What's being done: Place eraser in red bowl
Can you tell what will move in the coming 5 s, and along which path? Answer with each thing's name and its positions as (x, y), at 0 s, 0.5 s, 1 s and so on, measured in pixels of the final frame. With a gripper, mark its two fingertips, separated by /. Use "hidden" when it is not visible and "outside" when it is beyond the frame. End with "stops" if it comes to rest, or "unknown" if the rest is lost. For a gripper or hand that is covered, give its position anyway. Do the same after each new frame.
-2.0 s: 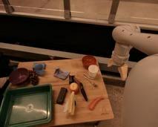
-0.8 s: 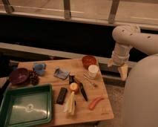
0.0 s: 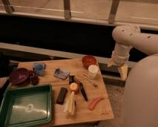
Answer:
robot's right gripper: (112, 68)/(125, 80) (108, 68)/(122, 81) (98, 70)/(113, 82) (88, 72)/(104, 82) (85, 72)/(102, 82) (78, 74)/(97, 80) (71, 72)/(90, 76) (69, 75)/(88, 78) (60, 81)/(78, 85) (58, 84)/(75, 87) (57, 85)/(75, 88)

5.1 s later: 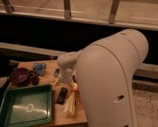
black eraser: (62, 96) (62, 96) (62, 96) (62, 96) (62, 96) (62, 96) (62, 96) (62, 95) (62, 92) (62, 89) (64, 83)
robot's right gripper: (57, 86)/(74, 89) (57, 87)/(74, 90) (57, 86)/(74, 88) (58, 86)/(75, 88) (59, 89)/(75, 92) (58, 91)/(74, 95) (57, 93)/(72, 96) (61, 94)/(66, 95) (64, 94)/(65, 94) (65, 90)/(66, 90) (66, 84)/(67, 84)

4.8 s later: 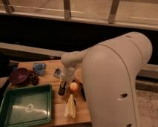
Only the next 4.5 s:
black eraser: (62, 87) (67, 78) (73, 68) (77, 63) (81, 59) (85, 58) (86, 58) (88, 58) (88, 58) (89, 62)
robot's right gripper: (66, 86)/(67, 86) (69, 79)/(70, 79) (77, 66)/(78, 66) (83, 59)/(84, 59) (84, 58)/(84, 59) (92, 55)/(93, 55) (93, 55)/(94, 56) (91, 56)/(94, 58) (89, 53)/(96, 61) (88, 51)/(98, 62)

